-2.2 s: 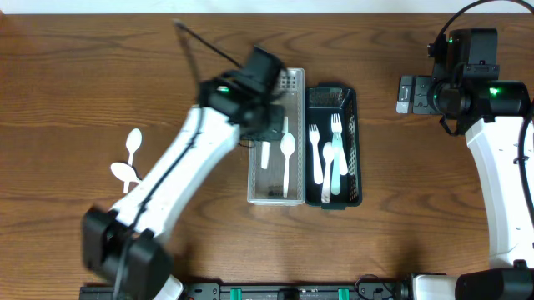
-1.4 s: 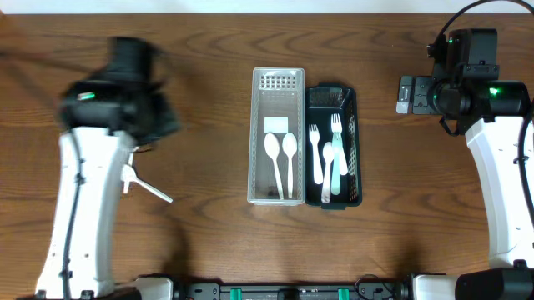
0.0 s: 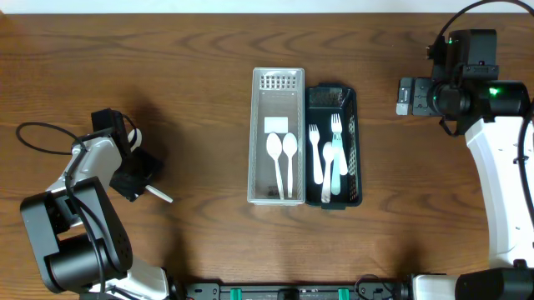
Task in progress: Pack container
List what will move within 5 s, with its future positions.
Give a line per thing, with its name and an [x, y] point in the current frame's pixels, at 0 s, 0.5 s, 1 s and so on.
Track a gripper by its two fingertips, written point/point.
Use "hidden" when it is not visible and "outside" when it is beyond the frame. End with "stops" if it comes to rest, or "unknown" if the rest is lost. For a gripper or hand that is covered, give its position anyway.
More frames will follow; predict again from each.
white plastic spoon: [138, 180] [139, 180] [177, 162] [214, 145] [252, 138] [273, 162] [267, 165] stops
white plastic spoon: [131, 156] [131, 156] [131, 156] [131, 156] [131, 156] [131, 156] [131, 156] [131, 157] [131, 157] [132, 148] [136, 124]
robot's left gripper: [140, 191]/[157, 172] [141, 183]/[151, 173] [146, 179]/[147, 178] [163, 146]/[163, 146] [263, 130]/[264, 130] [266, 155]/[286, 160] [130, 112]/[166, 105] [102, 138]/[135, 138] [115, 145]/[145, 147] [128, 148]/[136, 149] [131, 152]/[135, 153]
robot's right gripper: [402, 94]/[449, 95] [402, 94]/[449, 95] [402, 94]/[449, 95] [402, 94]/[449, 95] [402, 94]/[449, 96] [402, 97]/[449, 99] [402, 98]/[449, 99] [401, 99]/[449, 101] [401, 101]/[449, 102] stops

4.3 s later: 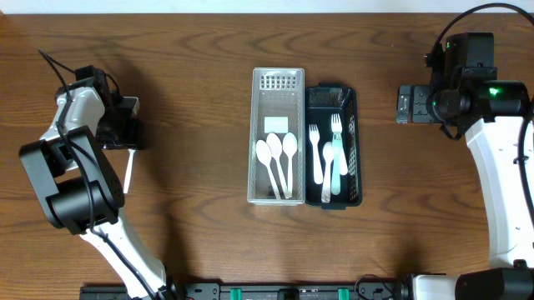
white plastic spoon: [131, 157] [134, 134] [138, 110] [139, 100] [139, 100] [139, 100] [140, 100] [151, 91] [179, 87] [251, 126] [281, 148]
robot's left gripper: [122, 146]/[141, 147] [130, 152]/[135, 152] [123, 148]/[145, 148] [111, 75]/[146, 74] [123, 94]/[155, 92] [128, 100]/[152, 98] [138, 103]/[143, 102] [141, 104]/[142, 104] [189, 66]/[190, 66] [271, 122]/[272, 122] [278, 144]/[293, 145]
robot's right gripper: [401, 104]/[449, 105] [401, 104]/[449, 105] [401, 109]/[448, 109] [401, 113]/[448, 112] [401, 114]/[448, 115] [401, 116]/[448, 117] [401, 116]/[448, 117] [401, 118]/[448, 119] [401, 109]/[449, 109] stops

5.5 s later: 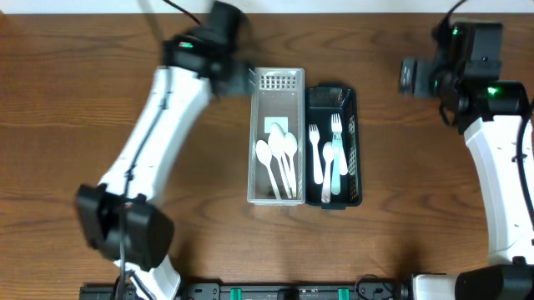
robot's left gripper: [198, 76]/[241, 77] [104, 39]/[149, 32] [104, 71]/[154, 64] [136, 139]/[183, 136] [135, 141]/[182, 138] [138, 142]/[184, 139] [142, 143]/[186, 141] [146, 147]/[190, 145] [150, 150]/[192, 149] [143, 171]/[186, 169] [130, 177]/[176, 172]
robot's right gripper: [406, 62]/[455, 63] [415, 16]/[468, 14] [426, 70]/[487, 65] [406, 158]/[455, 160] [401, 170]/[448, 171] [394, 192]/[439, 192] [388, 167]/[436, 163] [380, 172]/[426, 165] stops

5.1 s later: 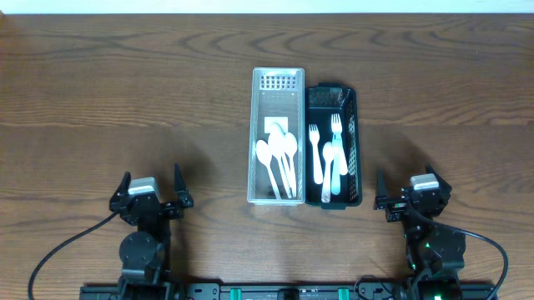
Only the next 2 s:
robot's left gripper: [130, 173]/[175, 166] [131, 171]/[177, 167] [150, 167]/[195, 171] stops

